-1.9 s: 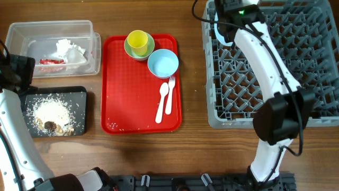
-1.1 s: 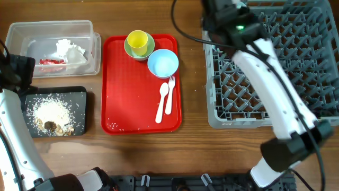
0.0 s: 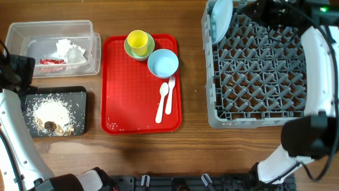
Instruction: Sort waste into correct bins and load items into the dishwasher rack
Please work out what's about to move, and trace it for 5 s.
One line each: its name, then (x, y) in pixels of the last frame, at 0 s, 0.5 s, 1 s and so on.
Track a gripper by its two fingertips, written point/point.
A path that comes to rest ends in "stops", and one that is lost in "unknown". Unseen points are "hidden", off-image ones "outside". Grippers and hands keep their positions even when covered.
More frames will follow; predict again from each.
light blue bowl: (163, 63) (163, 63) hidden hidden hidden hidden (262, 16) (251, 19) (248, 21) (243, 19) (242, 20)
robot's right gripper: (242, 9)/(243, 10) (154, 57)/(170, 50) (145, 77)/(157, 68) (150, 73)/(155, 69) (155, 76)/(155, 75) (186, 32)/(186, 32) (265, 3)/(265, 3) (255, 12)/(255, 12) (257, 11)/(256, 13) outside (238, 23)/(248, 22)

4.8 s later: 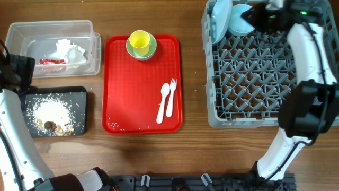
light blue bowl: (242, 20) (242, 20) (241, 19) (243, 17) hidden hidden (251, 16) (250, 27) (256, 40) (257, 47) (257, 47)
robot's right gripper: (241, 17)/(246, 19) (242, 32)/(253, 27) (231, 35)/(247, 25) (232, 38)/(242, 26) (241, 26)/(241, 26) outside (254, 11)/(254, 11) (257, 17)/(257, 17) (299, 10)/(300, 14) (232, 20)/(237, 21) (162, 81)/(187, 80)

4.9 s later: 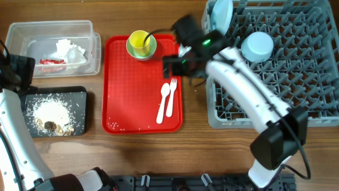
white plastic spoon: (163, 102) (163, 102) (163, 103) (163, 103) (169, 101) (191, 90) (212, 79) (220, 80) (218, 86) stops
robot's right gripper: (165, 74)/(191, 73) (156, 98)/(171, 99) (155, 101)/(167, 103) (159, 103)/(165, 104) (163, 103)/(164, 104) (164, 92)/(166, 92) (216, 67)/(218, 67) (219, 75)/(227, 75) (198, 73)/(217, 75) (168, 93)/(184, 94) (168, 97)/(178, 97)

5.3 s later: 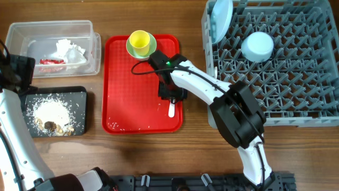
white plastic fork: (173, 98) (175, 93) (163, 88) (137, 89) (137, 89) (137, 89) (146, 84) (175, 69) (203, 54) (227, 67) (222, 79)
robot's right gripper: (169, 98)/(176, 98) (172, 100)/(174, 100) (201, 74)/(202, 75) (163, 64)/(181, 62) (130, 86)/(145, 81) (129, 91)/(142, 86) (133, 91)/(139, 88) (145, 84)/(147, 84) (195, 53)/(197, 53) (225, 74)/(228, 74) (218, 76)/(228, 77)

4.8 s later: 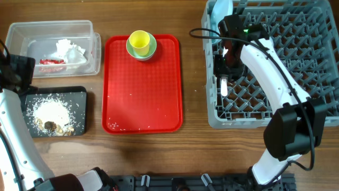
white plastic fork: (224, 75) (219, 85) hidden hidden hidden (219, 85) stops
yellow cup: (140, 42) (140, 42) (140, 42) (140, 42) (140, 42) hidden hidden hidden hidden hidden (241, 64)
robot's right gripper: (222, 76)/(225, 76) (215, 76)/(228, 77) (157, 40)/(180, 39) (131, 40)/(150, 34) (118, 31)/(142, 20) (119, 53)/(132, 43) (132, 49)/(139, 43) (135, 47)/(136, 47) (177, 13)/(177, 13) (249, 32)/(249, 32) (249, 54)/(249, 54)

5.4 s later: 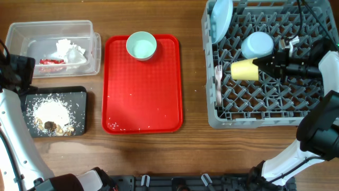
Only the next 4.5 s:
yellow cup: (245, 70) (243, 71) (248, 76) (256, 83) (257, 84) (256, 85) (255, 85) hidden (256, 83) (257, 84)
robot's right gripper: (253, 62)/(253, 62) (251, 63)/(251, 63) (257, 69)/(257, 70) (279, 70)/(285, 78) (247, 68)/(255, 71) (262, 80)/(262, 80) (264, 79)/(265, 79) (210, 41)/(224, 43) (139, 35)/(162, 23) (134, 60)/(149, 41)

